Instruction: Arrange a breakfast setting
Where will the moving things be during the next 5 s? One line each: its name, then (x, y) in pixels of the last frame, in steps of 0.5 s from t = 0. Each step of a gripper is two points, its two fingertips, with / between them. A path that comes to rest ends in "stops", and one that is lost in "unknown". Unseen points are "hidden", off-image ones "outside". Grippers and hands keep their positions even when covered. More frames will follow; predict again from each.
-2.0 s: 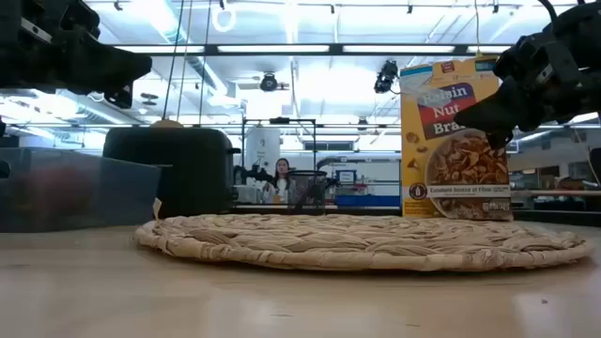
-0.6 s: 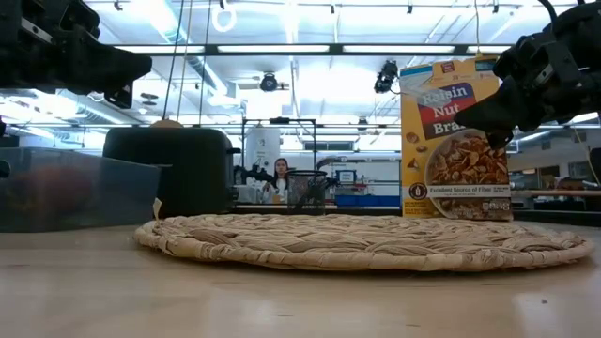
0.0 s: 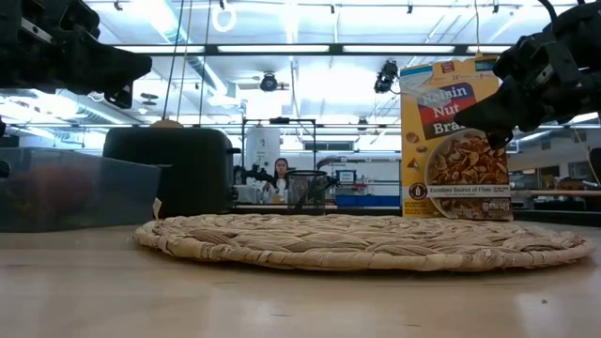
robot's right gripper: (451, 119)/(451, 120) (451, 120)/(451, 120) (444, 73)/(443, 74) (436, 7)/(436, 9) outside outside outside outside outside outside outside

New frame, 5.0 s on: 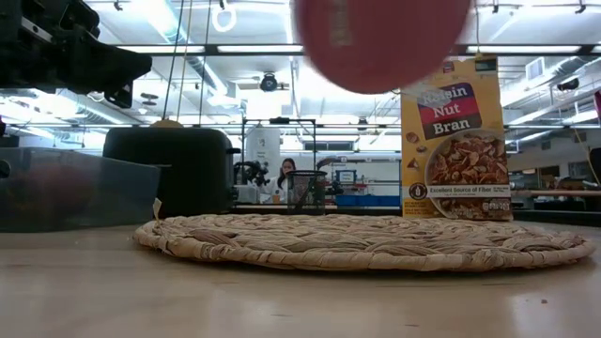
pink bowl: (382, 21) (342, 107) (336, 163) (338, 169) (340, 174) stops
robot's left gripper: (155, 66)/(153, 64) (154, 66)/(153, 64) (154, 66)/(153, 64) (154, 66)/(153, 64) (155, 65)/(153, 64) (155, 66)/(153, 64) (161, 64)/(160, 63) (169, 62)/(169, 60) (194, 14)/(195, 12) outside outside
robot's right gripper: outside (405, 129)/(404, 129) (402, 171)/(400, 171) (413, 180)/(408, 179) (423, 149)/(396, 145) outside outside outside outside outside outside

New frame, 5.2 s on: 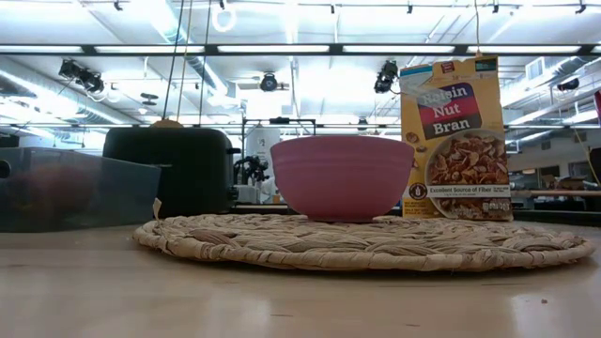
orange plate: hidden hidden hidden hidden (2, 150) (81, 139) (134, 151) (133, 185) (132, 218) (131, 231) (131, 231)
robot's left gripper: outside outside outside outside outside outside outside outside (11, 93)/outside (296, 19)/(308, 1) outside
robot's right gripper: outside outside outside outside outside outside outside outside outside/(443, 1) outside outside/(480, 8)

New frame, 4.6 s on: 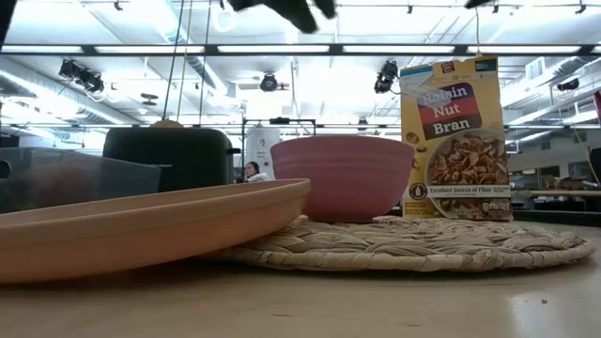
yellow cereal box: (454, 140) (454, 140) (454, 140) (454, 140) (452, 133) (445, 122) (435, 111) (425, 99) (413, 85) (410, 60) (402, 41)
robot's left gripper: (314, 32)/(330, 16) outside outside outside (345, 73)/(354, 53) (347, 96)/(357, 78) (362, 93)/(372, 76) (366, 89)/(379, 76) (365, 91)/(378, 77) (370, 62)/(382, 44) (371, 46)/(378, 34)
robot's right gripper: outside/(468, 11) (465, 10)/(470, 15) (435, 59)/(441, 62) (445, 86)/(449, 89) (441, 85)/(441, 85) (439, 57)/(439, 57) (425, 36)/(425, 36) (422, 34)/(422, 34) (406, 22)/(406, 22) outside outside

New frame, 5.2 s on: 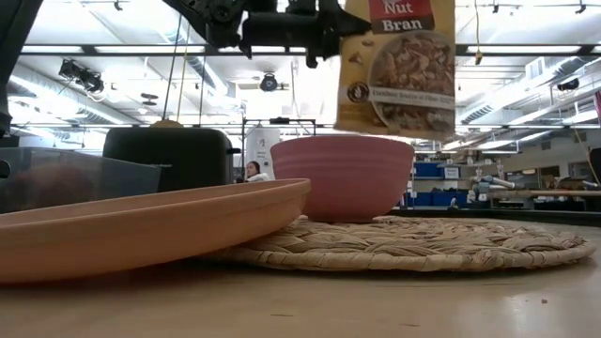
yellow cereal box: (398, 35) (364, 2) hidden hidden hidden hidden hidden hidden hidden hidden hidden
robot's left gripper: (362, 37)/(369, 24) outside outside outside outside outside outside outside outside outside outside

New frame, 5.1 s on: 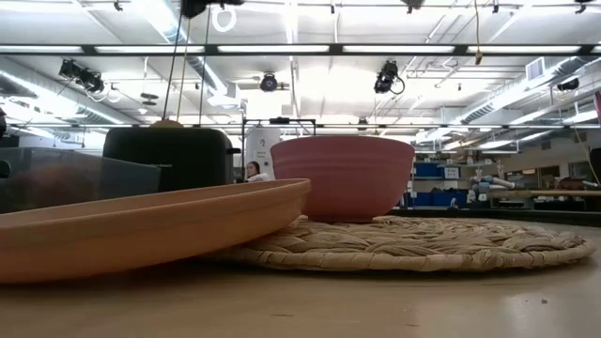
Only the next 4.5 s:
yellow cereal box: hidden (456, 2) (530, 2) (557, 2) (519, 2) (481, 2) (476, 11) (465, 34) stops
robot's left gripper: (246, 5)/outside (182, 27)/outside (193, 28)/outside (216, 35)/(244, 3) (237, 45)/(267, 13) (241, 54)/(272, 24) (242, 66)/(273, 39) (264, 69)/(296, 39) (267, 75)/(299, 44) (268, 78)/(300, 47)
robot's right gripper: outside outside outside outside outside outside outside outside/(510, 4) stops

